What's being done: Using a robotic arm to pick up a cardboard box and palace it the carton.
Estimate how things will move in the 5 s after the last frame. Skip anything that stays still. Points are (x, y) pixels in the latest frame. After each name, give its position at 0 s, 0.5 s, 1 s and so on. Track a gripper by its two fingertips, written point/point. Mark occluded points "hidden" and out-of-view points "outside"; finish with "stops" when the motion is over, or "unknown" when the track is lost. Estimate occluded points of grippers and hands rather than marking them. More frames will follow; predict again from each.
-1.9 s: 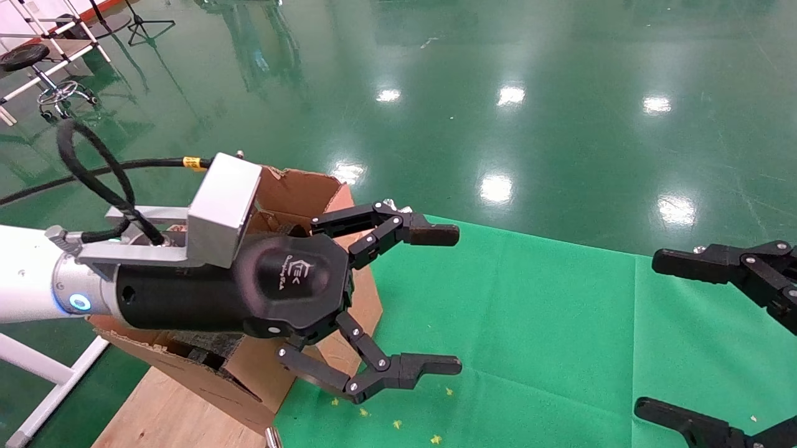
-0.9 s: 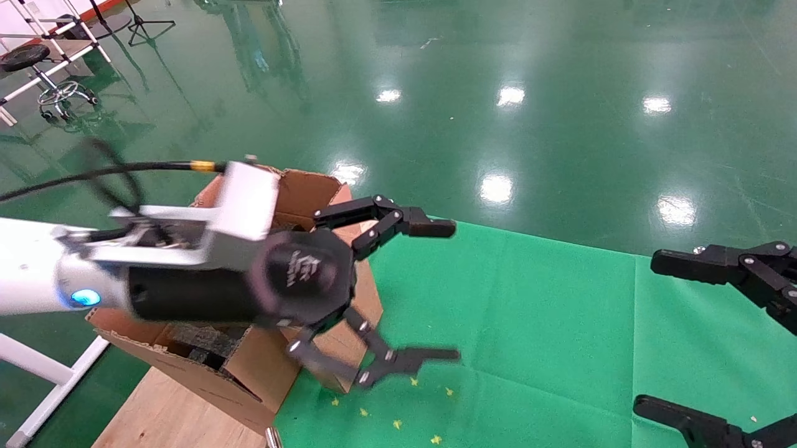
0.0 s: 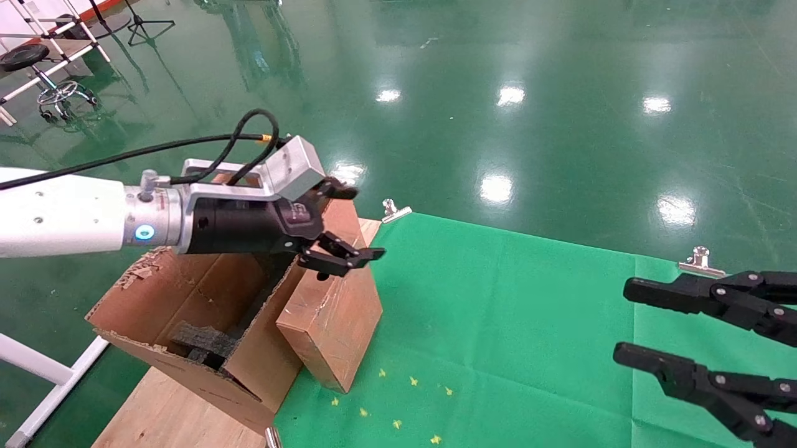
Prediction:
small brown cardboard box: (331, 310) (331, 310) (331, 310) (331, 310) (331, 306) (332, 297) (333, 287) (227, 207) (185, 206) (194, 245) (203, 267)
robot's left gripper: (377, 249)/(358, 200) (362, 256)/(335, 223) (353, 276)/(325, 243) (351, 291)/(325, 257) (350, 290)/(325, 256) (350, 286)/(329, 259) (346, 234)/(336, 220) (237, 122)/(230, 113) (188, 181)/(181, 174) (198, 207)/(190, 202) (208, 229)/(200, 225)
robot's right gripper: (758, 428)/(764, 341) (749, 392)/(751, 366) (749, 383)/(749, 375) (749, 382)/(749, 374) (749, 384)/(750, 373) (751, 403)/(755, 356) (768, 447)/(775, 330) outside/(796, 317) outside stops

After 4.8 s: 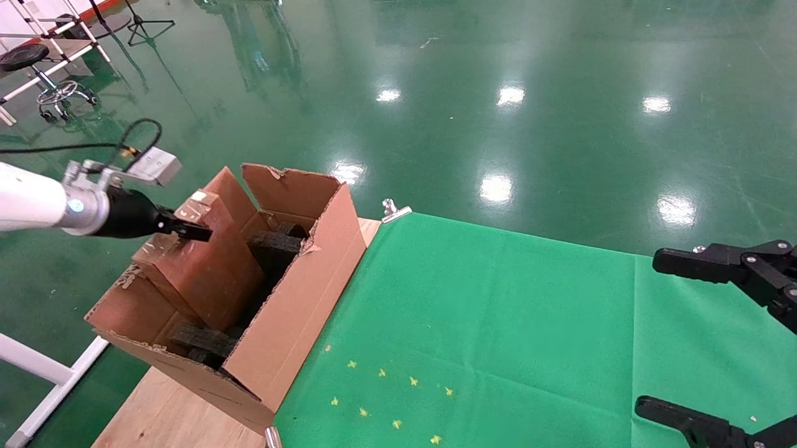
small brown cardboard box: (202, 264) (205, 271) (209, 278) (215, 287) (234, 304) (244, 316) (244, 316) (244, 316) (244, 316) (244, 316) hidden
robot's left gripper: (204, 222)/(196, 217) (212, 242)/(205, 237) (215, 256)/(208, 251) (216, 257)/(206, 251) (235, 233)/(214, 220) (261, 200)/(234, 179) (287, 192)/(260, 167) (336, 188)/(312, 156) (386, 208)/(367, 161) (431, 281)/(423, 201) (446, 377)/(451, 255)

